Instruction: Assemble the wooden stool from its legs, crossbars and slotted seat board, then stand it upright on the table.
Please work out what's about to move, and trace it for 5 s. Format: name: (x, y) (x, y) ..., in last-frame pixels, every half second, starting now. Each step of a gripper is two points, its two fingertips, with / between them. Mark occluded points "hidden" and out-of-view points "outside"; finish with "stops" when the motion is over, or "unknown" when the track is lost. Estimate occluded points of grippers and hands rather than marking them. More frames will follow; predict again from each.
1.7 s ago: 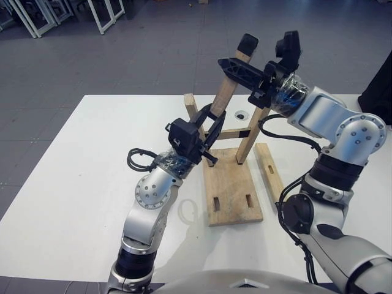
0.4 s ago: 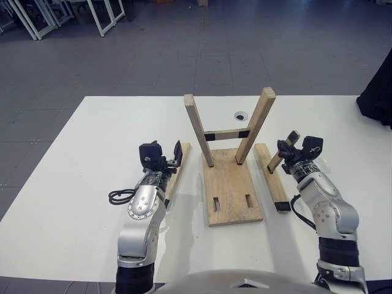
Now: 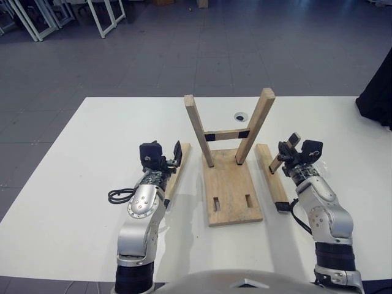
short wooden crossbar with black ends: (284, 153) (292, 153) (296, 152) (300, 151) (302, 150) (300, 151) (298, 151) (297, 151) hidden hidden hidden
slotted wooden leg: (273, 177) (282, 173) (286, 172) (289, 171) (291, 171) (290, 171) (289, 171) (289, 172) (274, 108) (256, 28) (224, 39)
left gripper: (156, 142)/(179, 140) (157, 141)/(180, 140) (157, 140)/(180, 139) (158, 140)/(181, 139) (158, 139)/(181, 138) (160, 137)/(183, 137) (155, 147)/(179, 145) (155, 145)/(179, 143) (172, 125)/(192, 124) (193, 103)/(208, 102) (190, 94)/(202, 95)
right gripper: (279, 143)/(287, 142) (287, 142)/(294, 141) (299, 114)/(312, 113) (312, 79)/(332, 79) (317, 67)/(340, 67) (304, 97)/(326, 98) (295, 156)/(325, 156) (281, 181)/(305, 180) (267, 125)/(286, 125) (253, 51)/(269, 52) (252, 61)/(264, 59)

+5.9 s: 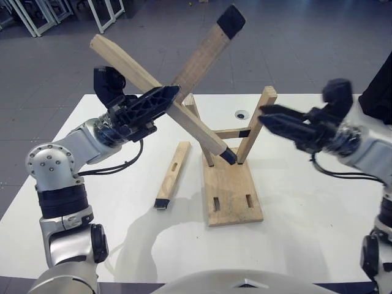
short wooden crossbar with black ends: (204, 56) (217, 115) (230, 173) (231, 170) (232, 167) stops
slotted wooden leg: (162, 98) (176, 138) (190, 178) (193, 172) (196, 166) (198, 161) stops
slotted wooden leg: (174, 175) (174, 175) (174, 175) (174, 175) (174, 175) (174, 175) (174, 175) (173, 175) (164, 156) (135, 54) (211, 50)
slotted seat board with two fitted legs: (230, 164) (230, 164) (230, 164) (229, 157) (228, 150) (227, 144) stops
left gripper: (174, 86)/(181, 88) (192, 128)/(196, 138) (209, 170)/(212, 188) (207, 169)/(210, 186) (204, 169)/(208, 183) (197, 164)/(204, 178) (169, 140)/(187, 160) (157, 178)/(178, 183) (155, 172)/(168, 172) (127, 94)/(139, 92) (187, 94)/(196, 98)
right gripper: (258, 118)/(260, 107) (259, 146)/(268, 136) (260, 175)/(277, 165) (260, 173)/(278, 164) (260, 171)/(279, 163) (261, 170)/(280, 162) (265, 170)/(285, 165) (261, 166)/(283, 162) (261, 148)/(284, 144) (255, 98)/(269, 96) (225, 63)/(232, 71)

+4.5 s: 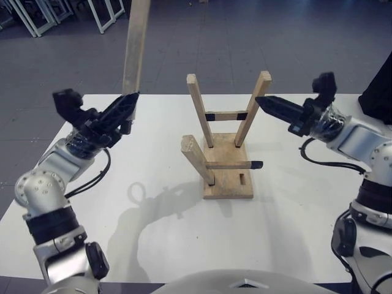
short wooden crossbar with black ends: (234, 165) (234, 165) (234, 165) (234, 165) (234, 165) (234, 165) (232, 165) (229, 164) (225, 154) (225, 142) (224, 140)
slotted wooden leg: (198, 160) (198, 160) (198, 160) (198, 160) (198, 160) (198, 160) (197, 159) (194, 157) (192, 145) (196, 129) (195, 126)
slotted wooden leg: (135, 54) (211, 50) (229, 52) (239, 49) (292, 107) (285, 157) (277, 166) (270, 160) (258, 155) (255, 146) (253, 144)
slotted seat board with two fitted legs: (227, 144) (227, 144) (227, 144) (227, 144) (227, 144) (227, 144) (227, 144) (227, 145) (227, 138) (233, 130) (232, 129)
left gripper: (127, 94)/(139, 92) (187, 94)/(196, 98) (200, 96)/(209, 101) (201, 92)/(204, 100) (175, 110)/(181, 117) (168, 119)/(178, 125) (171, 121)/(181, 126) (172, 122)/(183, 128) (168, 121)/(177, 127) (141, 32)/(156, 29) (221, 105)/(242, 114)
right gripper: (255, 98)/(269, 96) (225, 63)/(232, 71) (214, 55)/(217, 63) (224, 39)/(226, 47) (272, 110)/(275, 106) (264, 168)/(265, 152) (256, 178)/(257, 160) (251, 174)/(251, 157) (240, 167)/(243, 153) (236, 157)/(244, 143) (235, 154)/(242, 141)

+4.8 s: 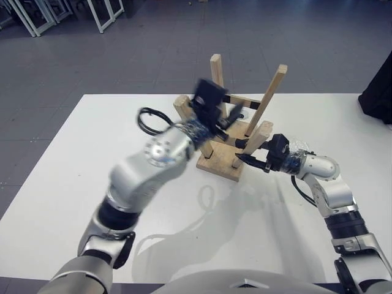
short wooden crossbar with black ends: (224, 140) (224, 141) (223, 142) (223, 142) (225, 140) (229, 135) (231, 132) (226, 131) (213, 126) (189, 116) (181, 111)
slotted wooden leg: (194, 126) (197, 126) (197, 127) (195, 128) (198, 127) (202, 123) (204, 121) (199, 119) (190, 119) (174, 120) (173, 123)
slotted wooden leg: (253, 144) (253, 144) (252, 145) (251, 146) (254, 142) (259, 135) (262, 130) (256, 129) (237, 121) (199, 101) (181, 95)
slotted seat board with two fitted legs: (232, 128) (233, 129) (233, 130) (231, 130) (232, 127) (234, 122) (236, 118) (233, 118) (229, 121) (225, 126) (224, 127)
left gripper: (221, 97)/(243, 103) (223, 117)/(241, 130) (202, 57)/(228, 64) (190, 44)/(213, 46) (177, 75)/(193, 77) (152, 90)/(167, 90) (147, 127)/(161, 127) (156, 139)/(170, 139) (158, 140)/(172, 140) (156, 143)/(169, 143) (147, 134)/(160, 136)
right gripper: (235, 154)/(242, 141) (235, 154)/(242, 141) (235, 155)/(242, 142) (234, 156)/(241, 143) (243, 158)/(249, 143) (258, 162)/(262, 145) (274, 113)/(290, 100) (260, 77)/(282, 76) (238, 79)/(259, 79) (215, 101)/(235, 87) (210, 102)/(231, 85)

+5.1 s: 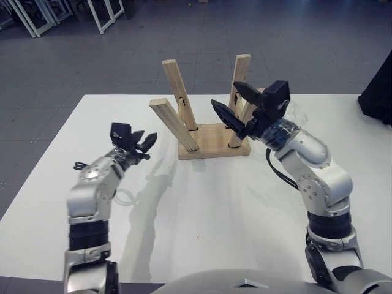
short wooden crossbar with black ends: (181, 111) (179, 111) (179, 124) (180, 137) (191, 137) (195, 140) (195, 142) (195, 140) hidden hidden hidden
slotted wooden leg: (175, 124) (173, 124) (170, 134) (168, 144) (182, 130) (188, 128) (189, 130) (189, 128) (188, 147) (187, 171) (187, 189)
slotted wooden leg: (179, 95) (178, 95) (182, 107) (187, 120) (192, 147) (194, 157) (194, 160) (194, 158) hidden hidden hidden
slotted seat board with two fitted legs: (225, 127) (224, 126) (228, 143) (231, 160) (235, 164) (237, 165) (237, 165) (238, 164) (237, 158) (236, 151) (235, 145)
left gripper: (145, 130)/(157, 133) (154, 97)/(166, 114) (166, 107)/(171, 119) (177, 117)/(177, 125) (178, 107)/(181, 108) (143, 116)/(149, 120) (163, 159)/(167, 175) (184, 170)/(188, 183) (185, 158)/(189, 164) (182, 144)/(186, 142) (176, 130)/(182, 123)
right gripper: (211, 100)/(233, 83) (269, 121)/(282, 106) (259, 131)/(264, 119) (248, 141)/(247, 133) (249, 133)/(251, 130) (280, 132)/(289, 126) (269, 184)/(273, 164) (254, 189)/(259, 174) (251, 165)/(256, 158) (251, 137)/(255, 139) (254, 115)/(260, 123)

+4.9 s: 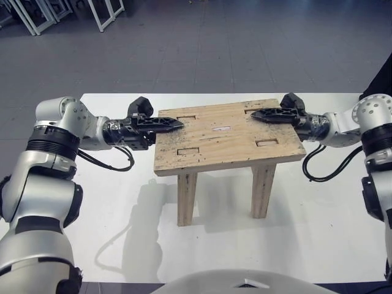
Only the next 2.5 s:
slotted wooden leg: (187, 190) (188, 185) (189, 181) stops
left gripper: (180, 132)/(184, 124) (162, 121)/(175, 116) (143, 110)/(165, 109) (131, 100)/(159, 100) (130, 105)/(158, 104) (133, 105)/(160, 105)
right gripper: (251, 115)/(254, 123) (268, 116)/(281, 121) (286, 118)/(308, 118) (286, 119)/(311, 116) (282, 114)/(307, 111) (284, 116)/(309, 115)

